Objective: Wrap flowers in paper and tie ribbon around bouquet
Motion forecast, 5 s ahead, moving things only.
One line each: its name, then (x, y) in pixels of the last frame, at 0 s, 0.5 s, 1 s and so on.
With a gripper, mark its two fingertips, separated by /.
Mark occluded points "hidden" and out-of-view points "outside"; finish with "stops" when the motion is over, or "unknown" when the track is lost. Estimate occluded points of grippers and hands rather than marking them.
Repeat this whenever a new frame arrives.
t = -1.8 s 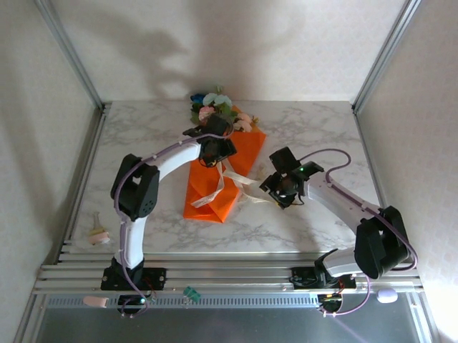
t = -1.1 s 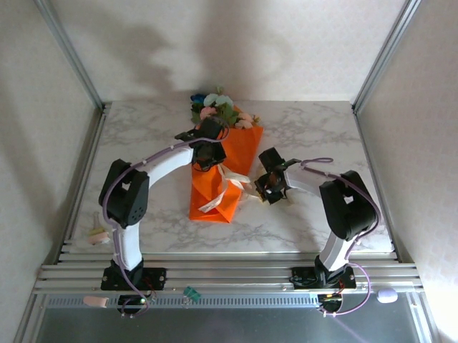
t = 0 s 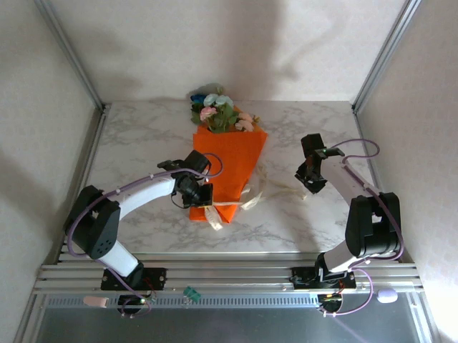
bouquet in orange paper: (224, 156) (224, 156) (224, 156) (224, 155) (225, 151) (227, 149) (231, 151) (234, 153) (236, 155) stops
cream ribbon: (250, 201) (247, 204) (246, 204) (244, 207) (240, 210) (236, 212) (231, 212) (229, 214) stops
robot's left gripper: (209, 204)/(209, 204) (205, 219)/(205, 219) (202, 223)/(202, 223) (203, 227)/(203, 227) (200, 235)/(200, 235) (178, 209)/(178, 209) (172, 183)/(172, 183) (168, 180)/(170, 179) (170, 172)/(183, 163) (212, 196)/(227, 189) (212, 190)/(222, 187)
robot's right gripper: (303, 180)/(310, 188) (244, 172)/(253, 179) (240, 176)/(248, 183) (240, 180)/(242, 181) (242, 164)/(242, 165) (248, 162)/(248, 163) (256, 164)/(256, 164) (258, 173)/(258, 173) (258, 175)/(267, 183) (260, 187)/(268, 192) (259, 186)/(266, 191)

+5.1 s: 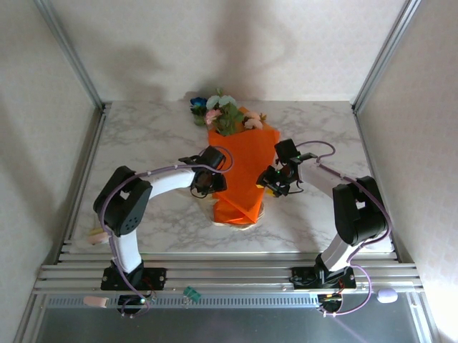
cream ribbon: (228, 215) (228, 215) (232, 216) (237, 216) (243, 217) (241, 220) (243, 218) (245, 217) (250, 214) (250, 214) (247, 217)
robot's left gripper: (213, 189)/(222, 187) (215, 189)/(215, 189) (212, 188)/(212, 188) (211, 188)/(211, 188) (211, 188)/(211, 188) (211, 188)/(211, 188) (211, 188)/(211, 188) (211, 188)/(211, 188) (197, 185)/(211, 180) (191, 207)/(202, 200) (200, 209)/(200, 209)
robot's right gripper: (259, 187)/(266, 192) (265, 200)/(271, 204) (265, 206)/(265, 206) (282, 190)/(282, 190) (289, 207)/(290, 207) (281, 189)/(293, 196) (271, 193)/(278, 196) (291, 180)/(291, 180) (299, 191)/(299, 191) (300, 186)/(310, 194) (250, 187)/(261, 193)

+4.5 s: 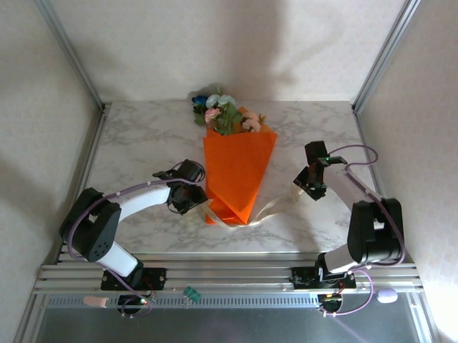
cream ribbon: (250, 214) (247, 217) (244, 219) (241, 222) (241, 222) (241, 222) (242, 217) (242, 209) (241, 201) stops
robot's left gripper: (191, 208)/(202, 201) (200, 209)/(200, 209) (196, 219)/(196, 219) (194, 221)/(194, 221) (194, 222)/(194, 222) (194, 221)/(194, 221) (196, 206)/(196, 206) (196, 183)/(196, 183) (191, 170)/(191, 170) (180, 172)/(180, 172) (180, 173)/(180, 173)
robot's right gripper: (300, 185)/(310, 194) (249, 187)/(260, 193) (241, 206)/(251, 212) (237, 209)/(245, 214) (235, 212)/(242, 217) (237, 210)/(238, 211) (243, 202)/(243, 202) (243, 200)/(243, 200) (241, 210)/(241, 210) (264, 193)/(272, 199) (269, 195)/(273, 202)

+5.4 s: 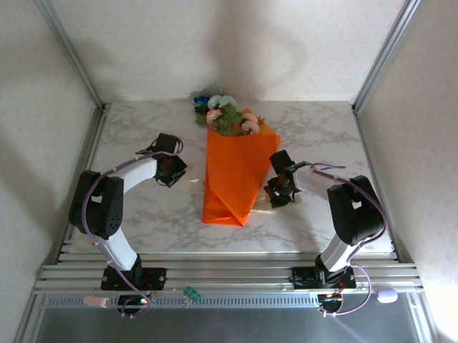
cream ribbon: (243, 198) (237, 189) (237, 183) (235, 181) (238, 177) (245, 176) (245, 177) (244, 178) (251, 181) (247, 183) (243, 183)
robot's left gripper: (181, 175)/(181, 175) (172, 170)/(172, 170) (157, 167)/(157, 167) (155, 163)/(155, 163) (185, 153)/(185, 153) (201, 160)/(201, 160) (201, 161)/(201, 161) (187, 154)/(187, 154) (223, 138)/(223, 138) (227, 155)/(244, 154) (180, 153)/(187, 143)
robot's right gripper: (268, 197)/(271, 204) (287, 184)/(287, 184) (320, 169)/(320, 169) (327, 165)/(327, 166) (315, 151)/(316, 151) (320, 147)/(320, 147) (321, 154)/(321, 155) (280, 150)/(280, 150) (272, 165)/(272, 165) (275, 179)/(276, 179) (276, 179)/(276, 179)

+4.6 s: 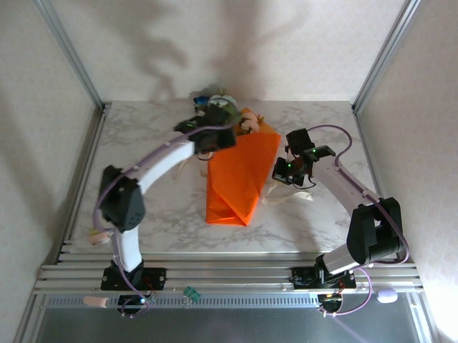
robot's left gripper: (212, 146)/(230, 141) (182, 153)/(189, 144) (189, 142)/(198, 137) (197, 153)/(198, 152) (198, 123)/(198, 123) (276, 141)/(276, 141) (270, 147)/(291, 144) (241, 167)/(250, 165) (246, 196)/(262, 200) (249, 184)/(249, 184) (232, 164)/(232, 164)
robot's right gripper: (276, 179)/(276, 179) (276, 178)/(276, 178) (276, 178)/(276, 178) (276, 177)/(276, 178) (275, 177)/(276, 177) (275, 187)/(275, 187) (274, 195)/(274, 195) (261, 182)/(262, 182) (258, 176)/(259, 176) (256, 170)/(256, 171) (251, 162)/(260, 169)

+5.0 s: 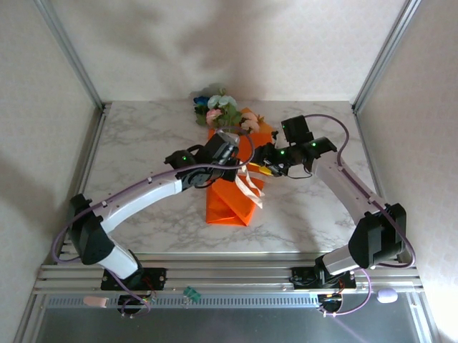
cream ribbon: (245, 179) (244, 169) (243, 165) (244, 165) (244, 165) (244, 165) (244, 164) (244, 165) (245, 165) (245, 171) (246, 179)
robot's left gripper: (232, 164)/(232, 164) (228, 137)/(228, 137) (213, 118)/(222, 122) (205, 149)/(222, 144) (236, 182)/(249, 167) (239, 178)/(249, 162) (239, 169)/(245, 159) (242, 163)/(246, 158) (243, 163)/(243, 163) (243, 164)/(243, 164) (245, 177)/(245, 177)
robot's right gripper: (251, 163)/(260, 169) (262, 164)/(268, 168) (265, 170)/(271, 173) (269, 168)/(278, 172) (266, 158)/(273, 160) (264, 166)/(264, 166) (262, 169)/(262, 169) (260, 174)/(260, 174) (259, 172)/(259, 172) (257, 168)/(257, 168) (256, 170)/(261, 172)

